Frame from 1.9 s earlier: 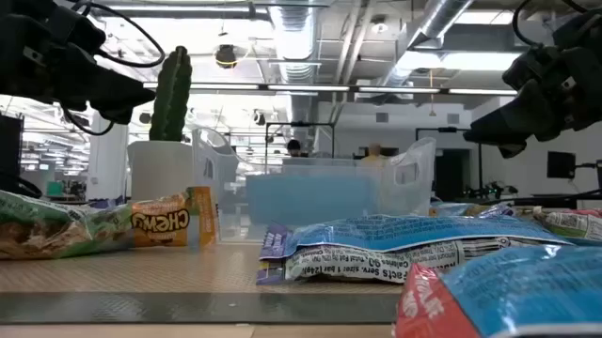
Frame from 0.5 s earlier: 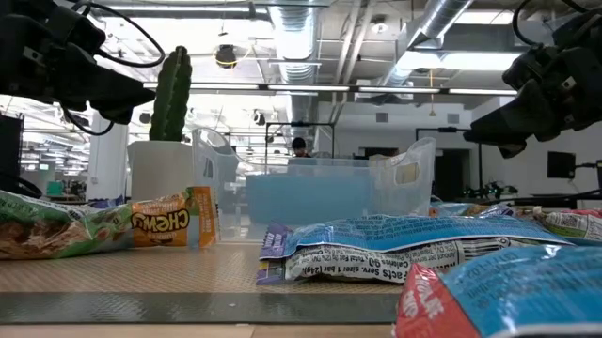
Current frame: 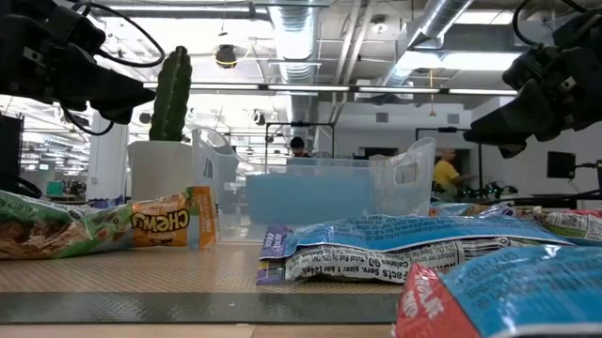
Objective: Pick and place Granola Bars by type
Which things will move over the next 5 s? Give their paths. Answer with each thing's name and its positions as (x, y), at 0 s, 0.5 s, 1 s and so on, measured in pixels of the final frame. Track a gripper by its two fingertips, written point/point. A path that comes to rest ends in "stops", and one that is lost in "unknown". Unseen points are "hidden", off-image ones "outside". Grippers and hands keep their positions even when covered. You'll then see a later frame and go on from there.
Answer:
robot's left gripper: (154, 96)/(143, 89) (154, 96)/(143, 89) (161, 106)/(155, 100) (173, 119)/(175, 116) (170, 155)/(177, 157) (179, 152)/(186, 155) (161, 170)/(170, 173) (152, 186)/(169, 193) (155, 211)/(171, 218) (158, 213)/(166, 216) (166, 213)/(171, 215)

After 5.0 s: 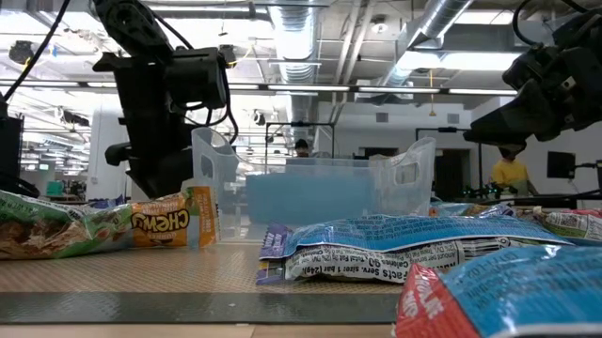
brown and white granola bar: hidden (179, 185) (204, 123) (224, 111) (282, 130) hidden hidden hidden hidden hidden hidden
robot's left gripper: (166, 213)/(171, 215) (188, 180)/(192, 181) (212, 124)/(216, 124) (228, 115)/(233, 114) (290, 130)/(293, 131) (308, 176)/(309, 179) (308, 176)/(310, 181) (282, 164)/(285, 170) (223, 146)/(222, 147) (148, 165)/(134, 161) (118, 163)/(103, 154)

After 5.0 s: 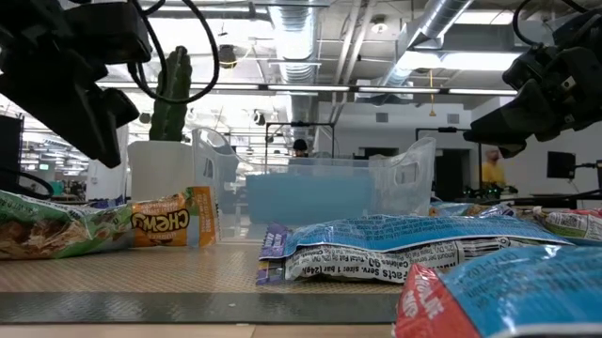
green and orange Chewy granola bar: (94, 226) (94, 226) (94, 226) (93, 225) (94, 226) (95, 228) (95, 228) (93, 219) (144, 185) (208, 146) (272, 106)
robot's left gripper: (118, 163)/(103, 154) (128, 164)/(113, 155) (96, 211)/(77, 209) (93, 215)/(67, 213) (115, 214)/(89, 211) (119, 233)/(98, 238) (114, 238)/(95, 240) (109, 235)/(103, 235) (97, 131)/(90, 124) (196, 100)/(196, 96) (276, 110)/(278, 109)

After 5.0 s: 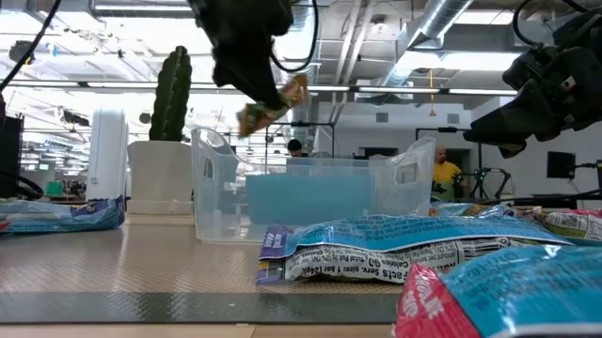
green and orange Chewy granola bar: (272, 106) (287, 123) (303, 154) hidden hidden hidden hidden hidden hidden hidden hidden
robot's left gripper: (276, 110)/(278, 109) (288, 125)/(290, 124) (297, 160)/(299, 160) (291, 163)/(295, 164) (278, 145)/(281, 145) (176, 127)/(167, 121) (134, 139)/(126, 135) (70, 170)/(65, 164) (43, 194)/(36, 189) (36, 215)/(28, 213) (42, 223)/(34, 222)

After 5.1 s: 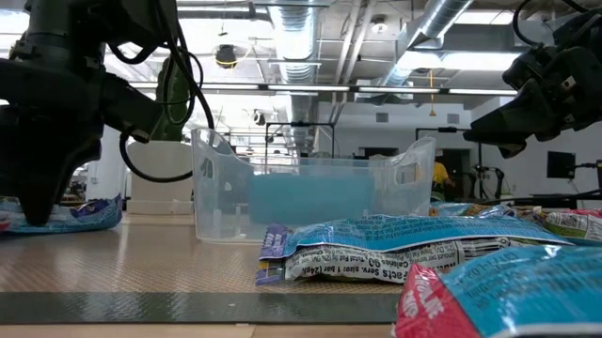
blue and purple granola bar: (54, 216) (102, 180) (160, 138) (200, 109) (264, 78) (275, 82) (288, 110) (301, 139) (300, 155) hidden hidden
robot's left gripper: (41, 222)/(36, 222) (68, 208)/(67, 207) (191, 130)/(192, 127) (219, 109)/(220, 106) (270, 77)/(272, 76) (278, 80)/(280, 80) (288, 99)/(290, 99) (299, 140)/(301, 140) (294, 163)/(295, 163) (288, 164)/(292, 166) (288, 134)/(291, 134)

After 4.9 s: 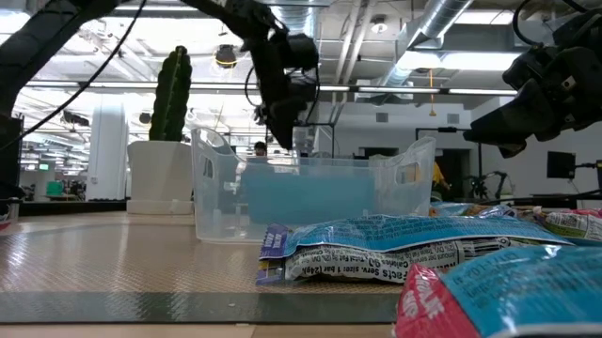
blue and red granola bar: (2, 222) (2, 222) (2, 222) (2, 222) (2, 222) (2, 222) (2, 222) (2, 222) (4, 104) hidden (246, 54)
robot's left gripper: (286, 148)/(290, 149) (281, 89)/(282, 86) (203, 51)/(196, 42) (35, 25)/outside outside outside outside outside outside outside (231, 50)/(229, 41)

